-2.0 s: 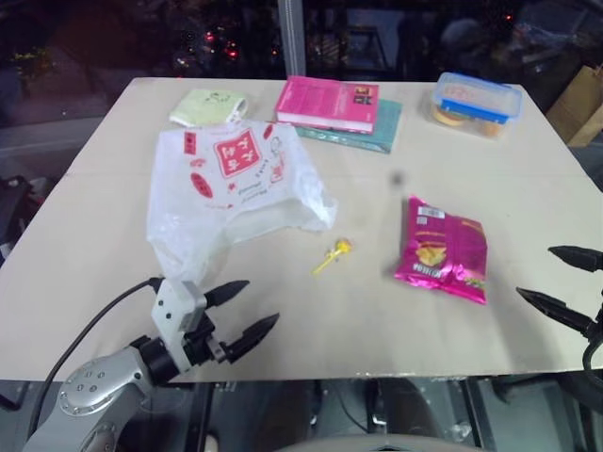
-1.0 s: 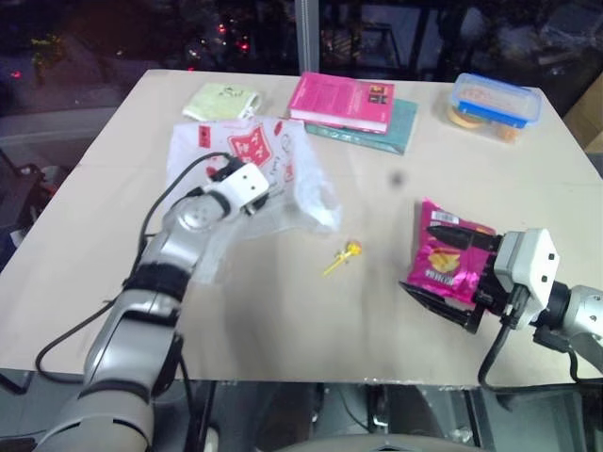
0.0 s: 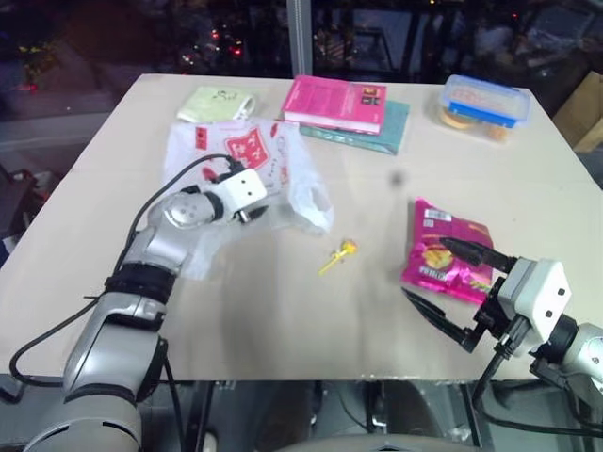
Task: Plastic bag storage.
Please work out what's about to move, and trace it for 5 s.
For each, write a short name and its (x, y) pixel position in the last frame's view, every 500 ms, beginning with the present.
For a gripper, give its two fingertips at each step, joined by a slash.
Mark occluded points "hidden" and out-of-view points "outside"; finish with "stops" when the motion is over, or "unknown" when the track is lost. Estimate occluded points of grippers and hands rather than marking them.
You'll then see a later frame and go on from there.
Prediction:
white plastic bag with red print: (240, 187) (247, 179) (247, 173) (243, 170) (236, 161) (228, 155) (231, 159) (250, 188) (254, 192) (256, 200) (256, 205)
magenta snack packet: (449, 250) (449, 250) (423, 231) (380, 202) (329, 185) (270, 170) (224, 165) (247, 179) (254, 186) (264, 188) (267, 191)
yellow lollipop: (339, 255) (339, 255) (338, 256) (336, 256) (331, 256) (324, 256) (322, 255) stops
left gripper: (247, 184)/(269, 206) (236, 126)/(243, 130) (245, 108)/(251, 111) (247, 102)/(253, 105) (260, 103)/(265, 107) (278, 110)/(284, 114) (281, 126)/(286, 130) (296, 140)/(301, 145) (253, 151)/(259, 154) (256, 153)/(263, 156) (255, 151)/(279, 168)
right gripper: (439, 239)/(401, 287) (465, 252)/(430, 290) (447, 233)/(426, 267) (413, 199)/(407, 231) (362, 191)/(357, 207) (296, 178)/(292, 190) (231, 167)/(224, 179) (253, 177)/(247, 188) (292, 144)/(286, 179) (333, 215)/(315, 234) (332, 237)/(321, 251)

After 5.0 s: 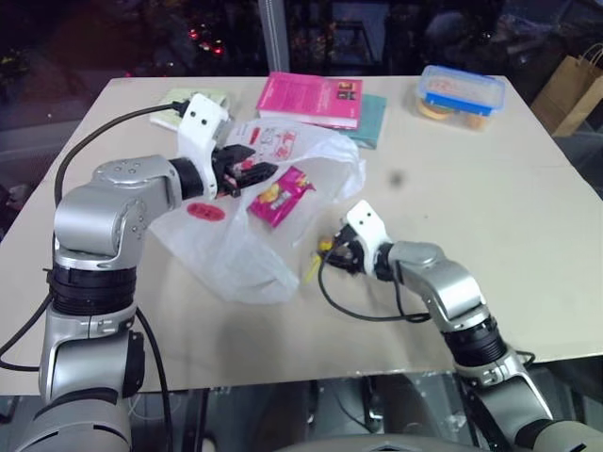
white plastic bag with red print: (256, 205) (253, 202) (236, 204) (239, 204) (240, 202) (251, 191) (305, 146) (395, 116) (415, 98) (403, 75) (376, 157)
magenta snack packet: (267, 191) (266, 188) (256, 191) (257, 193) (258, 195) (266, 190) (299, 160) (393, 151) (416, 143) (398, 125) (361, 191)
yellow lollipop: (318, 257) (323, 249) (261, 186) hidden hidden hidden hidden hidden hidden hidden hidden
left gripper: (255, 151)/(279, 168) (238, 130)/(264, 142) (228, 108)/(243, 111) (224, 222)/(242, 232) (235, 256)/(266, 266) (256, 280)/(284, 279) outside (170, 0)/(193, 0) (320, 154)/(335, 157) (342, 206)/(361, 215) (320, 210)/(342, 223)
right gripper: (332, 237)/(321, 251) (333, 227)/(326, 236) (276, 170)/(266, 182) (328, 180)/(307, 210) (340, 160)/(327, 179) (354, 128)/(348, 134) (395, 21)/(389, 25) outside outside outside (464, 130)/(459, 135)

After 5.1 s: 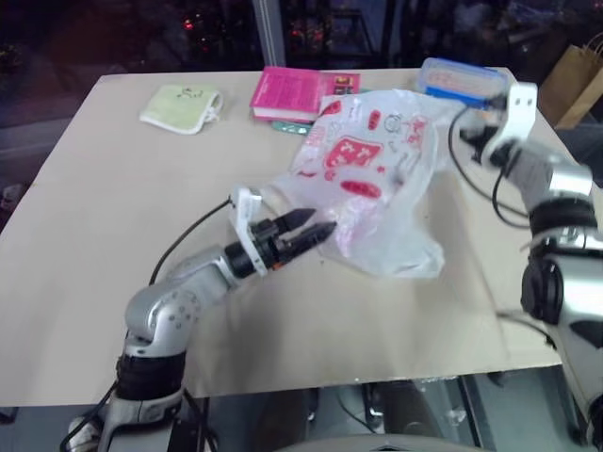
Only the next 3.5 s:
white plastic bag with red print: (369, 179) (358, 207) (358, 203) (363, 194) (371, 177) (353, 84) (372, 120) (375, 209)
magenta snack packet: (353, 209) (332, 203) (326, 192) (325, 189) (325, 185) (324, 135) (341, 161) (343, 221)
left gripper: (316, 210)/(337, 224) (306, 219)/(334, 237) (331, 239)/(352, 261) (353, 236)/(366, 258) (346, 173)/(355, 179) (230, 0)/(238, 0) (268, 37)/(278, 39) (258, 195)/(291, 211)
right gripper: (464, 130)/(459, 135) (426, 234)/(421, 238) (413, 239)/(408, 243) (417, 227)/(412, 232) (431, 205)/(426, 210) (499, 21)/(494, 28) (500, 84)/(493, 95) (488, 226)/(465, 261)

